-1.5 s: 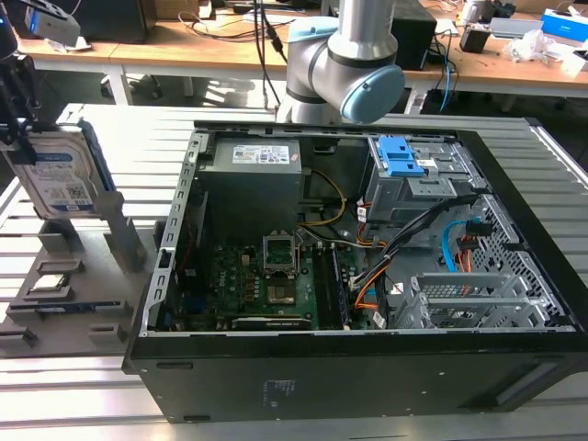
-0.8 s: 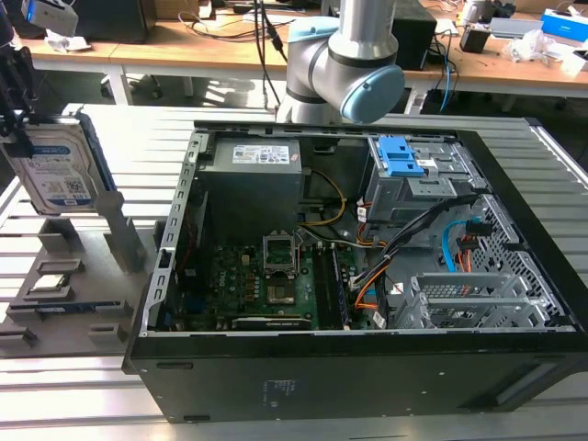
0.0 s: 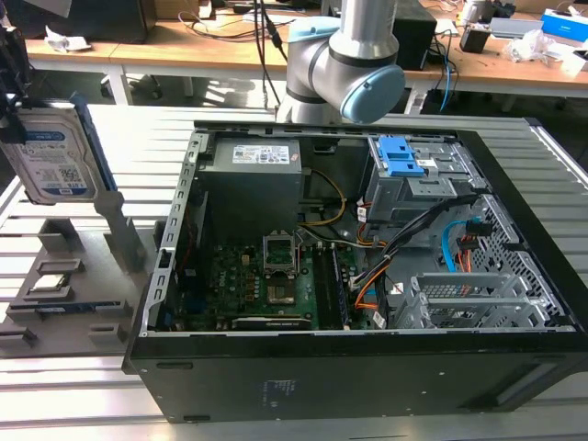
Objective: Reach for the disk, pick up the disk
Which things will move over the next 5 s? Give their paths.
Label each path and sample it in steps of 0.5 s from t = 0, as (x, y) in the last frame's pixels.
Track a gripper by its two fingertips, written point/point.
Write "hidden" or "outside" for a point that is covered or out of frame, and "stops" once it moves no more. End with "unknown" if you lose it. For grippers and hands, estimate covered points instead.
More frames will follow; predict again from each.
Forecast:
hard disk in blue caddy: (54, 152) (52, 143) (49, 135) (47, 127) (43, 116) (38, 101) (32, 85) (28, 73) (26, 67) (26, 67) (33, 67)
gripper: (22, 128)/(13, 141) (18, 119)/(8, 132) (14, 111)/(3, 123) (9, 101)/outside (3, 89)/outside outside outside outside outside outside outside

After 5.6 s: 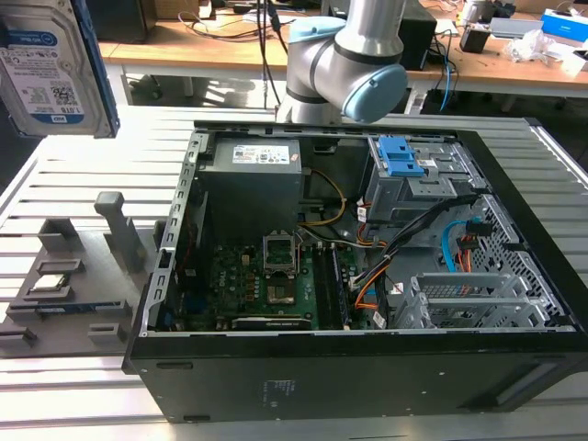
hard disk in blue caddy: (53, 67) (69, 67) (87, 68) (103, 68) (118, 69) (132, 69) (147, 69) (162, 70) (177, 70) (192, 71) (210, 71)
gripper: (4, 31)/outside (20, 32)/(7, 43) (43, 33)/(32, 44) (60, 34)/(50, 44) (77, 34)/(68, 45) (92, 35)/(84, 46) (113, 36)/(105, 46) (129, 36)/(122, 47) (145, 37)/(139, 48) (162, 38)/(158, 48) (176, 38)/(172, 49)

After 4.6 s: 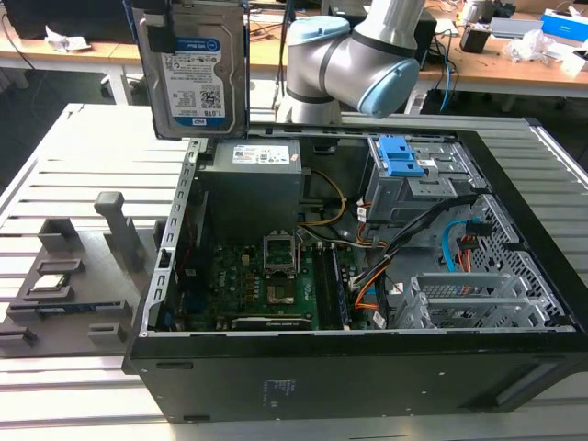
hard disk in blue caddy: (195, 71) (214, 71) (232, 72) (249, 72) (264, 72) (281, 73) (300, 73) (319, 73) (335, 74) (350, 74) (366, 75)
gripper: (165, 38)/(160, 48) (180, 38)/(176, 49) (203, 39)/(200, 50) (219, 40)/(217, 50) (235, 40)/(234, 51) (249, 41)/(249, 51) (264, 41)/(264, 52) (286, 42)/(288, 53) (303, 43)/(305, 53) (316, 43)/(319, 54) (334, 44)/(338, 54)

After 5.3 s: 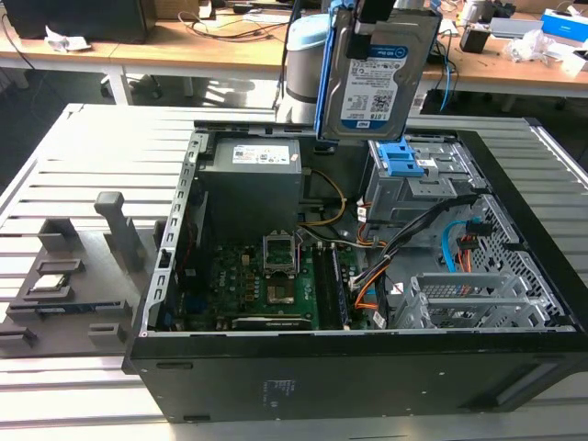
hard disk in blue caddy: (375, 75) (390, 75) (406, 75) (409, 79) (411, 83) (414, 86) (416, 90) (419, 95) (422, 99) (425, 103) (427, 107)
gripper: (347, 44)/(352, 55) (367, 45)/(372, 55) (380, 45)/(386, 56) (381, 47)/(387, 57) (384, 52)/(391, 63) (386, 55)/(392, 67) (388, 59)/(395, 71) (389, 62)/(397, 74) (392, 67)/(399, 80) (394, 71)/(402, 84) (396, 75)/(404, 88)

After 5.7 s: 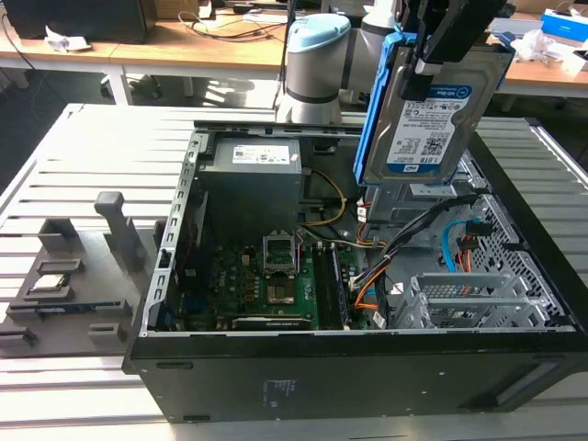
hard disk in blue caddy: (431, 113) (434, 119) (437, 125) (441, 131) (444, 136) (447, 141) (450, 146) (454, 151) (457, 157) (461, 163) (465, 169)
gripper: (399, 81)/(408, 95) (402, 86)/(411, 101) (405, 92)/(414, 108) (408, 97)/(417, 114) (411, 103)/(420, 119) (413, 107)/(423, 124) (415, 111)/(425, 129) (417, 115)/(428, 134) (420, 121)/(431, 140) (423, 127)/(435, 147) (426, 131)/(438, 152)

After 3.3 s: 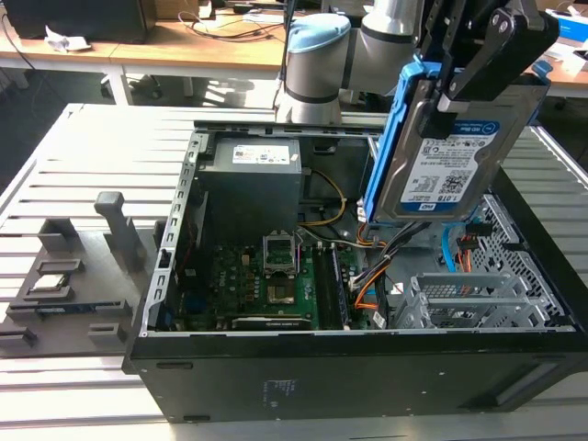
hard disk in blue caddy: (452, 149) (456, 155) (460, 161) (463, 166) (467, 172) (471, 179) (475, 186) (479, 193) (483, 200) (488, 207) (492, 214)
gripper: (417, 114)/(427, 132) (419, 118)/(430, 137) (422, 124)/(433, 143) (425, 129)/(437, 150) (427, 134)/(439, 155) (431, 141)/(444, 164) (435, 149)/(448, 172) (439, 156)/(452, 180) (442, 162)/(456, 187) (446, 170)/(462, 197) (450, 176)/(465, 204)

